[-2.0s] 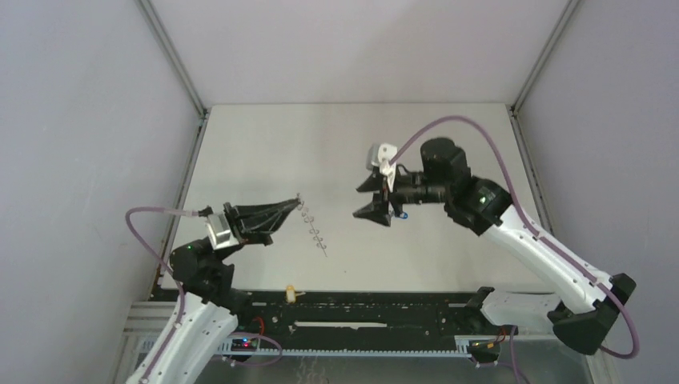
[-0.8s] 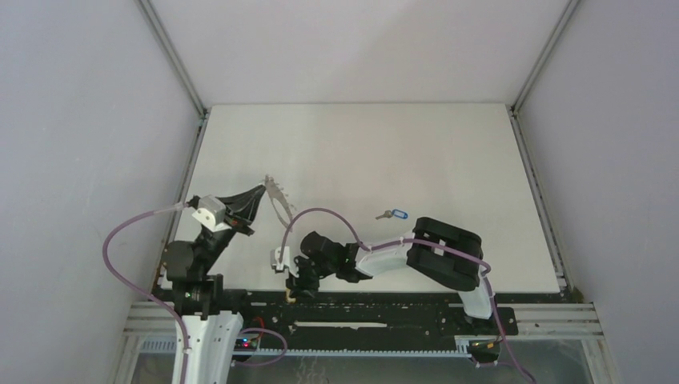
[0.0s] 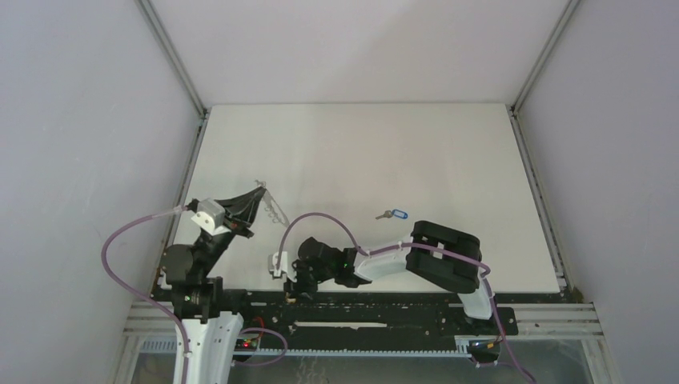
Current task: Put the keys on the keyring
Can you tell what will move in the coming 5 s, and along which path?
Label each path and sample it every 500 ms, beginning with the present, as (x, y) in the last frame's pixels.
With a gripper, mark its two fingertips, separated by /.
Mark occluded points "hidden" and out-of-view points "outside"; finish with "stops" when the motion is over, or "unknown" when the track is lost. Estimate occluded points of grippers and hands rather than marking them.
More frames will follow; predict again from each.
metal keyring plate with rings: (273, 206) (275, 206) (276, 206) (279, 210) (284, 213) (287, 216) stops
key with yellow tag: (291, 298) (292, 299) (302, 285) (328, 251) (334, 248) hidden (337, 246) (337, 246) hidden hidden hidden
robot's left gripper: (262, 187)/(262, 187) (263, 187)/(263, 187) (264, 187)/(264, 187) (266, 188)/(266, 188) (270, 190)/(270, 190) (276, 194)/(276, 194) (280, 197)/(280, 197) stops
robot's right gripper: (288, 297)/(288, 286) (285, 291)/(285, 291) (297, 283)/(297, 283) (320, 239)/(320, 239) (337, 229)/(337, 229) (338, 231)/(347, 223) (354, 220)/(377, 212) (344, 245)/(362, 238) (328, 250)/(341, 245) (330, 248)/(340, 245) (334, 246)/(339, 244)

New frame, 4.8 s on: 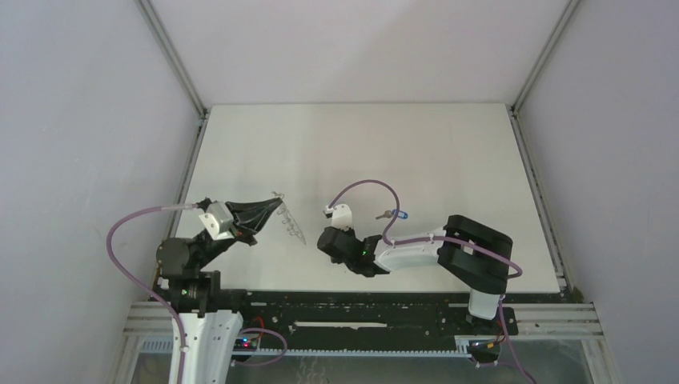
metal keyring plate with rings: (290, 220) (290, 220) (293, 225) (303, 240) (317, 255) (321, 254) (327, 261) (332, 261) (330, 256) (331, 259) (331, 262)
key with yellow tag: hidden hidden hidden (349, 246) (347, 240) (348, 234) (343, 241) (341, 241) (337, 243) stops
robot's left gripper: (280, 198)/(280, 198) (280, 199)/(280, 199) (282, 201)/(282, 201) (293, 219)/(293, 219) (310, 235)/(310, 235) (319, 239)/(319, 239) (325, 244)/(325, 244) stops
robot's right gripper: (333, 247)/(338, 245) (335, 243)/(336, 243) (336, 241)/(336, 241) (350, 242)/(350, 242) (352, 236)/(352, 236) (350, 227)/(350, 227) (344, 237)/(344, 237) (340, 239)/(340, 239) (337, 241)/(337, 241) stops

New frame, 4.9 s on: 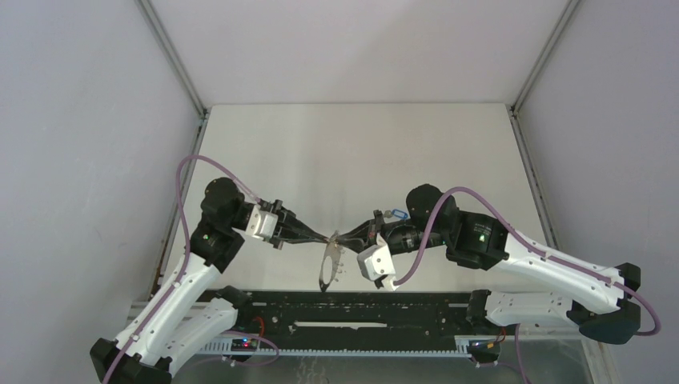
metal keyring plate with rings: (331, 262) (334, 261) (332, 260) (328, 262) (327, 262) (331, 261) (332, 260) (335, 254) (335, 244) stops
key with yellow tag: (336, 243) (332, 241) (330, 240) (326, 241) (326, 240) hidden hidden hidden hidden (322, 208) (319, 211)
robot's left gripper: (327, 241)/(327, 241) (327, 241)/(327, 241) (327, 241)/(327, 241) (327, 242)/(327, 242) (327, 243)/(327, 243) (327, 241)/(327, 241) (328, 240)/(328, 240) (331, 231)/(331, 231) (330, 213)/(330, 213) (324, 215)/(324, 215) (321, 217)/(321, 217)
robot's right gripper: (336, 241)/(336, 241) (333, 241)/(333, 241) (329, 239)/(329, 239) (326, 239)/(326, 239) (324, 237)/(324, 237) (323, 235)/(323, 233) (325, 234)/(322, 225) (324, 225)/(320, 213) (318, 207)/(314, 194) (314, 210)/(307, 195) (309, 213)/(301, 197)

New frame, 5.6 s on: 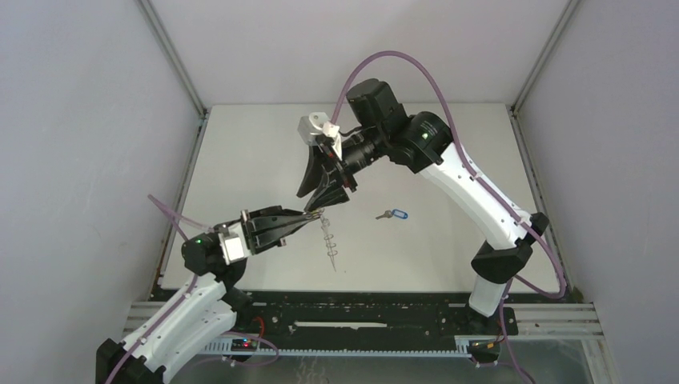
key with yellow tag: (314, 213) (316, 206) (318, 202) (321, 202) (321, 203) (324, 201) (328, 209) (328, 213) (328, 218) (328, 223) (329, 228)
robot's left gripper: (317, 215)/(317, 215) (317, 213)/(317, 213) (321, 206)/(321, 206) (323, 207)/(323, 207) (323, 207)/(323, 207) (326, 206)/(327, 210) (311, 206)/(314, 219) (320, 212)/(321, 218) (317, 226)/(317, 226) stops
robot's right gripper: (305, 209)/(299, 195) (302, 191)/(296, 169) (333, 208)/(327, 183) (323, 213)/(320, 199) (322, 204)/(322, 204) (325, 203)/(325, 203) (329, 211)/(329, 211) (328, 222)/(328, 222) (328, 220)/(328, 220) (324, 225)/(324, 225) (324, 227)/(324, 227)

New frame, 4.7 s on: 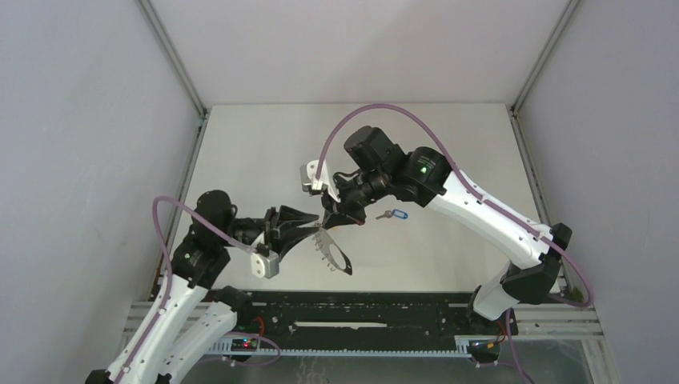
metal keyring plate with rings: (333, 250) (334, 251) (331, 247) (330, 244) (328, 239) (326, 231) (329, 233) (330, 236) (333, 238) (330, 244) (332, 246)
key with yellow tag: (328, 226) (331, 230) (330, 231) (328, 224) (326, 217) (322, 210) (320, 212) (319, 213) (321, 214) (324, 216) (323, 220)
robot's left gripper: (319, 219)/(319, 228) (319, 228)/(319, 228) (317, 228)/(317, 228) (316, 221)/(316, 221) (316, 226)/(317, 235) (317, 203)/(319, 216) (319, 209)/(320, 214) (319, 210)/(321, 215) (319, 214)/(319, 214) stops
robot's right gripper: (323, 226)/(323, 226) (325, 228)/(325, 228) (324, 225)/(324, 225) (321, 218)/(321, 218) (322, 207)/(322, 207) (320, 206)/(320, 206) (319, 209)/(319, 209) (319, 211)/(319, 211) (319, 214)/(319, 213) (329, 210)/(330, 197) (324, 225)/(324, 218)

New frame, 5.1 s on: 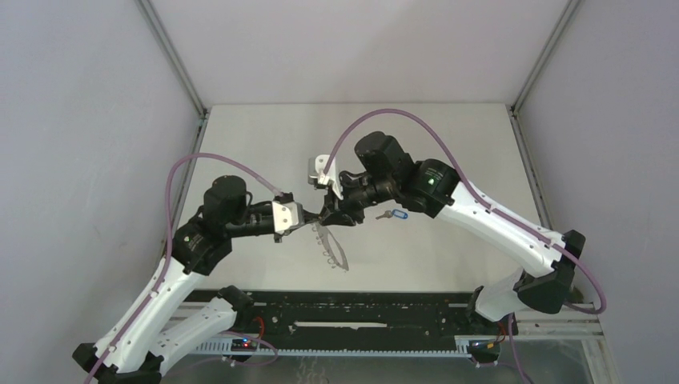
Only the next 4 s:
metal keyring plate with rings: (332, 246) (332, 244) (329, 243) (327, 245) (335, 249) (333, 249) (318, 249) (320, 249) (328, 249)

